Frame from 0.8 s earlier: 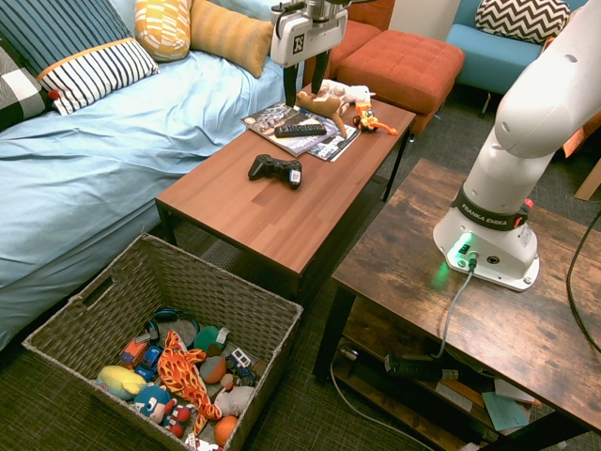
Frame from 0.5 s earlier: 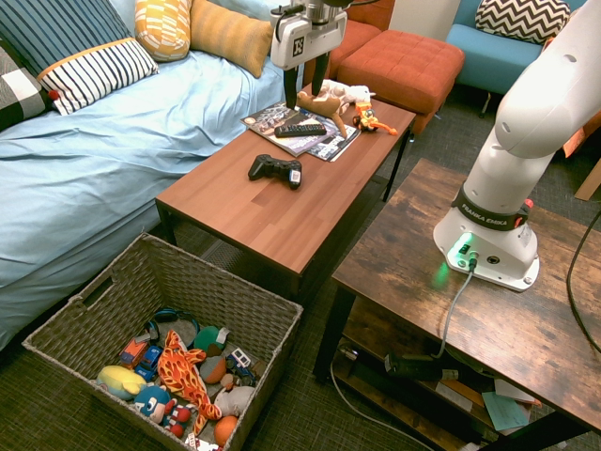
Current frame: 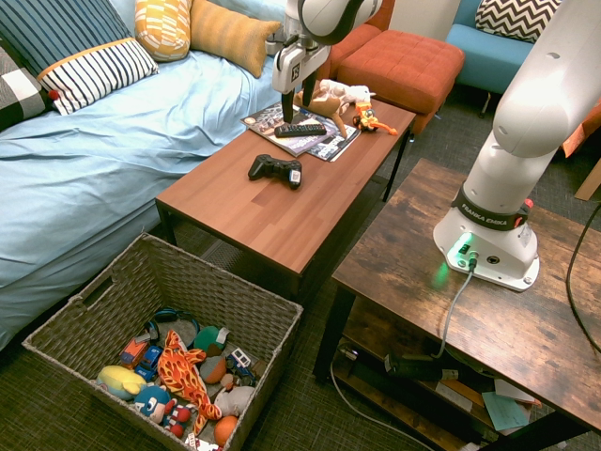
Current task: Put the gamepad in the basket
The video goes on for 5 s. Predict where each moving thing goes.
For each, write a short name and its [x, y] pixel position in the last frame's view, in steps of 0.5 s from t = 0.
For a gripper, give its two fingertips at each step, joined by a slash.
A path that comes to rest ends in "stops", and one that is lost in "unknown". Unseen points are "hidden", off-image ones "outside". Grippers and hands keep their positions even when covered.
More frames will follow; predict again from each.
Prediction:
black gamepad: [276, 170] [276, 170] [276, 170] [276, 170] [275, 169] [270, 162] [264, 155] [243, 162] [203, 207] [191, 253] [194, 315]
robot gripper: [288, 122]/[306, 106] [280, 143]/[294, 125] [272, 163]/[283, 145] [271, 173]/[283, 154] [270, 180]/[282, 162] [265, 173]/[276, 156] [260, 166]/[270, 151] [240, 173]/[250, 158] [200, 219]/[212, 200] [188, 267]/[198, 246] [189, 327]/[198, 308]

